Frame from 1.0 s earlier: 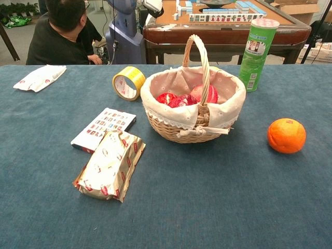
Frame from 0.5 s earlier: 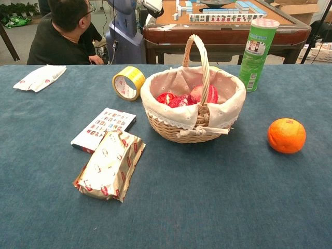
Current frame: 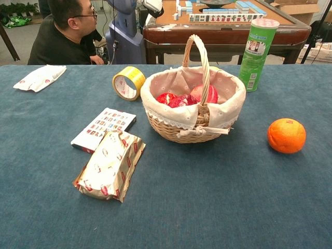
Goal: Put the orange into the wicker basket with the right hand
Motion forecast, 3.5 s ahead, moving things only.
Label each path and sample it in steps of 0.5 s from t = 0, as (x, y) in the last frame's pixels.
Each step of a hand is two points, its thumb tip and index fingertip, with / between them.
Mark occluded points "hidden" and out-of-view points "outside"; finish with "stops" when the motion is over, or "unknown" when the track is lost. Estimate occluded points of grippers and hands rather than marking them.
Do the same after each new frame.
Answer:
orange: (286, 135) (286, 135) (286, 135) (277, 119) (256, 79) (237, 71) (220, 95) (222, 96)
right robot hand: outside (323, 150)/(285, 92) (301, 151)/(272, 109) (284, 131)/(262, 103) (262, 92)/(242, 62) (243, 81)/(223, 46) (247, 77)/(228, 33) (331, 66)/(312, 29)
human hand: (99, 64)/(103, 63) (98, 64)/(103, 63) (98, 64)/(103, 63) (98, 64)/(103, 63) (98, 64)/(103, 63) (98, 64)/(103, 63) (114, 16)/(129, 21) (132, 10)/(150, 18)

